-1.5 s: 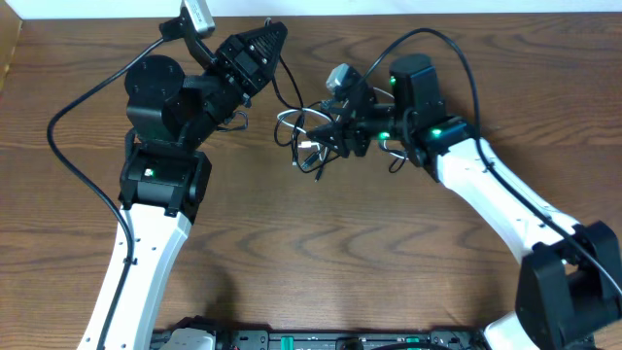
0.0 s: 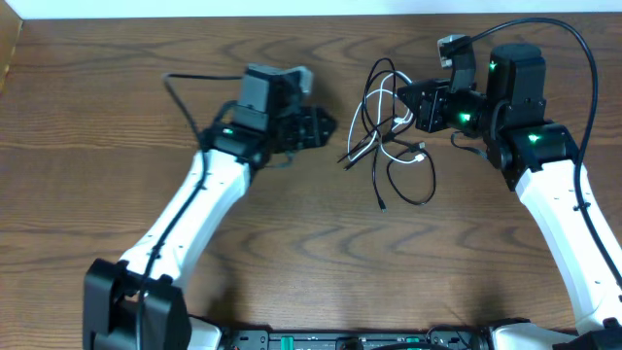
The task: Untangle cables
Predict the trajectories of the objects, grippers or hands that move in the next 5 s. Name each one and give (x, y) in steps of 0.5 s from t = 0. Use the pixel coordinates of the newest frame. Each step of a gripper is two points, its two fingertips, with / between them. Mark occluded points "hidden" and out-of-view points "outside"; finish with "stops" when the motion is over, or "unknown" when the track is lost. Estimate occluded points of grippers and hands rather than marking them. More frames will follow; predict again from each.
black cable: (377, 122) (378, 122) (379, 122) (370, 120) (371, 108) (353, 91) (320, 108) (323, 123) (338, 126) (346, 106) (322, 85)
white cable: (385, 119) (387, 119) (389, 119) (391, 121) (386, 130) (350, 142) (311, 161) (317, 169) (327, 169) (348, 155) (370, 143)
coiled black cable: (400, 162) (401, 162) (402, 162) (400, 161) (386, 164) (341, 175) (321, 183) (330, 178) (340, 175) (360, 171) (386, 165)
robot's left gripper: (321, 124)/(336, 123) (361, 122)/(374, 119) (355, 117)/(366, 114) (324, 108)/(326, 108) (311, 75)/(313, 75) (279, 40)/(281, 40) (315, 54)/(317, 54) (340, 68)/(342, 68) (360, 80)/(362, 80) (316, 62)/(318, 62) (248, 46)/(250, 46)
robot's right gripper: (400, 93)/(400, 93) (400, 95)/(400, 95) (401, 103)/(401, 103) (443, 122)/(443, 122) (465, 134)/(465, 134) (449, 135)/(476, 144) (415, 108)/(435, 107) (356, 91)/(375, 94) (347, 101)/(350, 102) (406, 121)/(406, 121) (442, 128)/(442, 128)

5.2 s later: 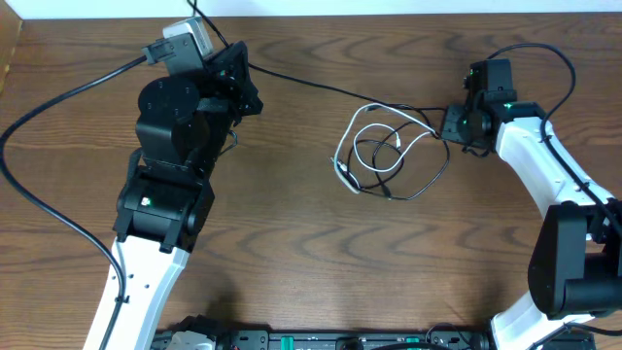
black cable: (306, 85) (294, 104) (282, 123) (277, 131) (277, 131) (285, 114) (297, 115) (283, 116) (271, 110) (269, 110) (264, 122)
white cable: (375, 144) (361, 156) (348, 168) (342, 173) (343, 174) (364, 164) (394, 151) (393, 158) (380, 164) (370, 163) (370, 163)
coiled black cable: (393, 163) (386, 170) (380, 177) (377, 180) (377, 180) (384, 175) (392, 163) (389, 159) (384, 160) stops
robot's left gripper: (239, 45)/(241, 44) (248, 56)/(249, 56) (256, 58)/(257, 57) (256, 57)/(258, 57) (256, 57)/(258, 57) (256, 57)/(257, 57) (237, 65)/(239, 64) (233, 65)/(235, 65) outside outside outside
robot's right gripper: (444, 127)/(466, 132) (415, 139)/(450, 128) (386, 129)/(410, 108) (346, 152)/(357, 134) (338, 167)/(343, 158) (376, 143)/(376, 143) (428, 88)/(428, 88) (460, 75)/(461, 75) (406, 106)/(435, 97) (310, 122)/(328, 92) (248, 132)/(256, 107)

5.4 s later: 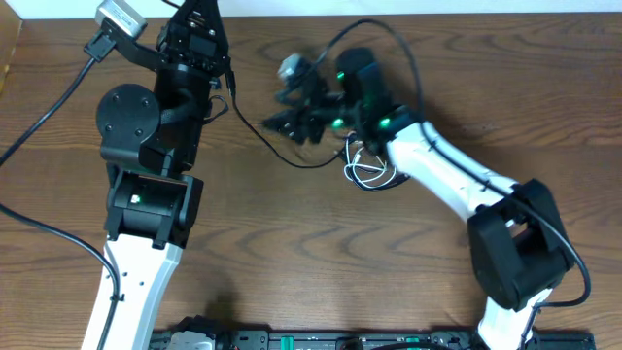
black cable: (262, 124) (260, 124) (260, 136) (297, 102) (333, 69) (385, 57) (460, 78) (535, 99) (573, 112) (562, 112) (562, 112)
robot's left gripper: outside outside (221, 8)/(222, 7) (199, 71)/(210, 56) (222, 103)/(239, 88) (246, 110)/(264, 100) stops
robot's right gripper: (269, 120)/(280, 99) (274, 139)/(271, 114) (237, 146)/(237, 146) (274, 104)/(274, 104) outside outside outside outside outside (574, 47)/(617, 66) (540, 100)/(579, 114)

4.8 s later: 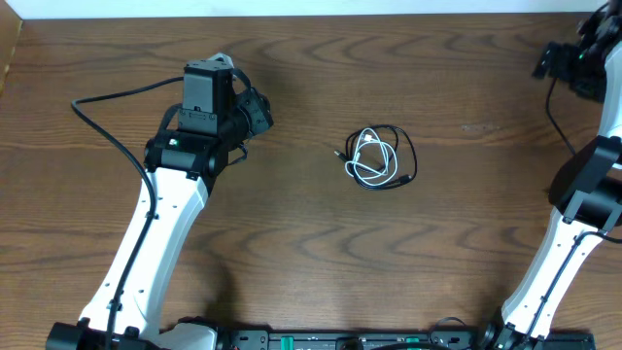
black cable: (562, 112) (564, 112) (560, 107) (556, 102) (542, 83) (616, 58) (615, 92) (612, 85) hidden (588, 92) (588, 92)
robot's left gripper: (247, 110)/(267, 101) (251, 113)/(271, 105) (257, 114)/(276, 106) (257, 109)/(277, 102) (257, 109)/(277, 101) (257, 108)/(277, 101) (260, 111)/(279, 104) (262, 108)/(281, 100) (261, 106)/(281, 101) (257, 120)/(277, 116) (242, 125)/(262, 119)
robot's right gripper: (536, 77)/(579, 96) (540, 123)/(577, 130) (558, 137)/(567, 137) (554, 111)/(554, 111) (547, 61)/(547, 61) outside outside outside (605, 22)/outside (442, 79)/(475, 79) (386, 154)/(399, 140)

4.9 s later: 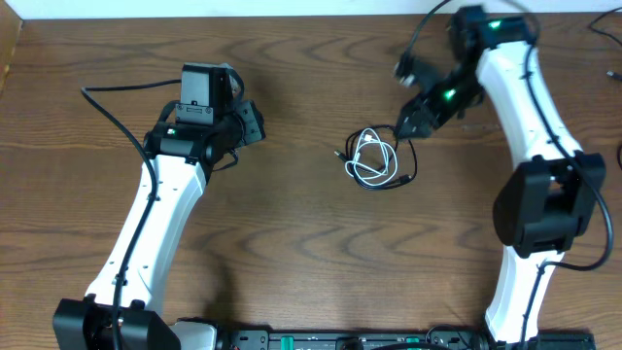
white cable: (371, 158) (371, 158) (354, 138) (424, 108) (494, 78) (574, 113) (596, 140) (605, 154) (607, 170) stops
robot's left gripper: (242, 123)/(261, 117) (243, 125)/(263, 120) (246, 125)/(268, 119) (258, 124)/(280, 119) (281, 123)/(303, 120) (298, 131)/(320, 128) (299, 130)/(320, 127) (299, 130)/(320, 127) (299, 130)/(320, 127) (299, 127)/(321, 124) (256, 125)/(277, 117)
robot's right gripper: (396, 137)/(412, 124) (361, 182)/(364, 175) (349, 129)/(349, 129) (356, 43)/(356, 43) outside outside outside outside outside (590, 71)/outside (433, 93)/(470, 91)

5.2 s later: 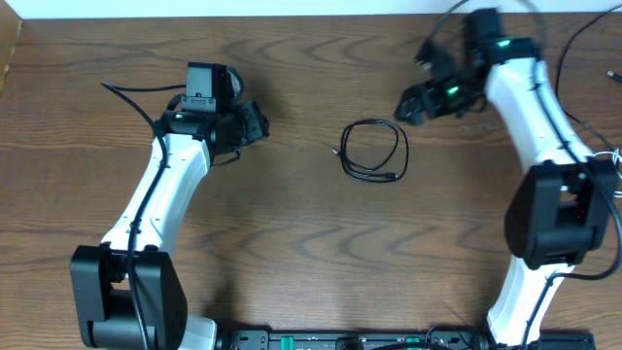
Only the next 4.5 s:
coiled black cable: (373, 152) (373, 152) (372, 154) (370, 156) (373, 142) (430, 136) (562, 160) (570, 179) (568, 169) (566, 159)
robot's right gripper: (396, 116)/(428, 107) (342, 137)/(349, 136) (339, 137)/(352, 137) (335, 151)/(345, 152) (337, 155)/(337, 155) (446, 55)/(446, 55) outside outside (587, 82)/(601, 92) (570, 76)/(604, 95)

